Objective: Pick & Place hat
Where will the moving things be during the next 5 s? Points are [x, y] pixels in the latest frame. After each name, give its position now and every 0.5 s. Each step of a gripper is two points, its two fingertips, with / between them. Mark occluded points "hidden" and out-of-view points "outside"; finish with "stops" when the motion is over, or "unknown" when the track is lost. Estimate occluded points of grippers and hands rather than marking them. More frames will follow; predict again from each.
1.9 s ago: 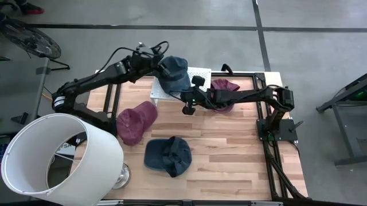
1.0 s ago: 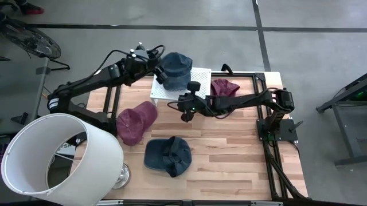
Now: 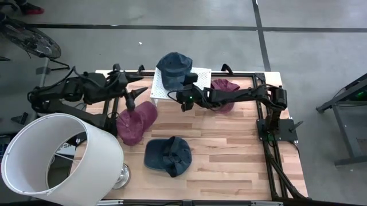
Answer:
blue baseball cap: [175, 71] [175, 73] [174, 75] [174, 77] stops
robot's left gripper: [144, 78]/[148, 87] [143, 84]/[146, 94] stops
robot's right gripper: [179, 90]/[180, 83] [179, 88]/[180, 83] [178, 85]/[178, 85] [179, 83]/[179, 83] [175, 86]/[175, 86] [175, 86]/[175, 85] [170, 93]/[171, 90] [167, 98]/[168, 95] [181, 87]/[183, 84] [219, 78]/[222, 76] [229, 86]/[237, 84]

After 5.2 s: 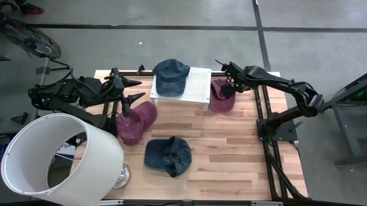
maroon baseball cap: [224, 96] [223, 96] [223, 96] [223, 96] [223, 96] [228, 94] [232, 86] [222, 77] [213, 67] [206, 69] [201, 83]
robot's left gripper: [142, 83]/[146, 93] [142, 82]/[146, 91] [141, 81]/[145, 90] [141, 81]/[146, 90] [142, 81]/[146, 90] [142, 82]/[146, 91] [148, 87]/[151, 96] [154, 88]/[157, 98] [165, 87]/[169, 95] [175, 81]/[181, 88] [175, 79]/[181, 86]
robot's right gripper: [230, 91]/[239, 89] [228, 94]/[237, 94] [226, 93]/[233, 94] [228, 91]/[234, 92] [230, 92]/[230, 92] [238, 88]/[238, 88] [251, 77]/[251, 77] [245, 59]/[246, 58] [227, 60]/[228, 59] [223, 65]/[224, 64] [215, 79]/[216, 78]

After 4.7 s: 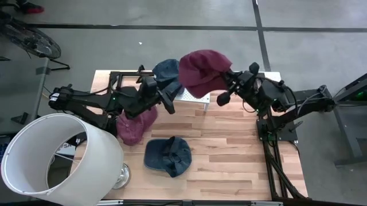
maroon baseball cap: [204, 73] [198, 90] [196, 102] [196, 110] [195, 113] [195, 113] [194, 109] [185, 125] [181, 150] [180, 156] [180, 154]
robot's left gripper: [175, 78]/[182, 84] [176, 79]/[181, 87] [180, 90]/[183, 99] [180, 95]/[183, 104] [184, 102]/[186, 111] [186, 105]/[186, 107] [186, 106]/[186, 106] [185, 116]/[185, 117] [179, 140]/[178, 141] [175, 144]/[174, 144] [177, 142]/[176, 143]
robot's right gripper: [219, 69]/[220, 69] [210, 87]/[210, 87] [208, 92]/[208, 91] [208, 99]/[209, 98] [207, 102]/[208, 101] [207, 103]/[208, 102] [210, 102]/[210, 98] [217, 96]/[218, 91] [207, 113]/[207, 109] [201, 128]/[199, 123] [192, 145]/[185, 135]

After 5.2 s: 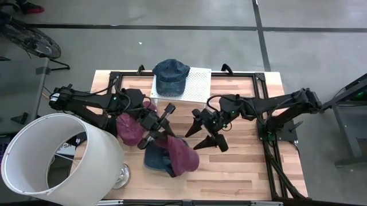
maroon baseball cap: [179, 154] [180, 154] [180, 153] [180, 152] [179, 146] [182, 133] [190, 111] [198, 89] [201, 80] [198, 78] [197, 79]
robot's left gripper: [177, 142]/[176, 143] [177, 142]/[177, 143] [177, 141]/[177, 142] [178, 141]/[177, 142] [186, 124]/[184, 130] [188, 114]/[186, 121] [187, 96]/[187, 103] [185, 93]/[186, 101] [167, 93]/[168, 100] [159, 96]/[160, 103] [159, 98]/[159, 105]
robot's right gripper: [194, 148]/[186, 137] [188, 152]/[180, 142] [186, 154]/[179, 146] [182, 150]/[182, 149] [182, 147]/[182, 147] [186, 127]/[186, 127] [194, 109]/[194, 109] [203, 87]/[203, 87] [205, 77]/[205, 77] [200, 76]/[200, 76] [199, 77]/[199, 77]

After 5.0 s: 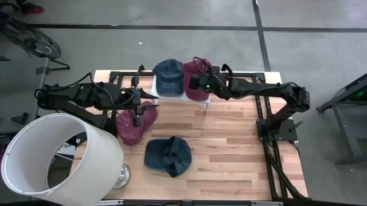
robot's right gripper: [199, 77]/[199, 77] [195, 77]/[195, 77] [195, 76]/[195, 76] [194, 76]/[195, 76] [193, 77]/[194, 77] [191, 79]/[194, 79] [190, 78]/[195, 78] [190, 79]/[196, 78] [195, 76]/[200, 74] [199, 77]/[203, 74] [195, 102]/[197, 95]

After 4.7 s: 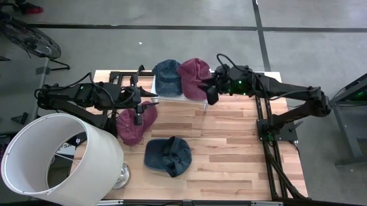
blue baseball cap: [168, 156] [168, 156] [168, 156] [168, 156] [168, 156] [168, 156] [168, 156] [168, 156] [174, 149] [185, 146] [202, 146]
robot's left gripper: [158, 96]/[159, 103] [160, 99]/[161, 105] [164, 106]/[165, 112] stops
robot's right gripper: [197, 85]/[201, 81] [194, 118]/[194, 110] [181, 139]/[182, 131] [178, 142]/[178, 135] [176, 140]/[176, 133] [177, 145]/[176, 136] [174, 145]/[173, 136] [173, 140]/[173, 137] [175, 136]/[175, 136] [185, 136]/[185, 136] [209, 134]/[209, 133]

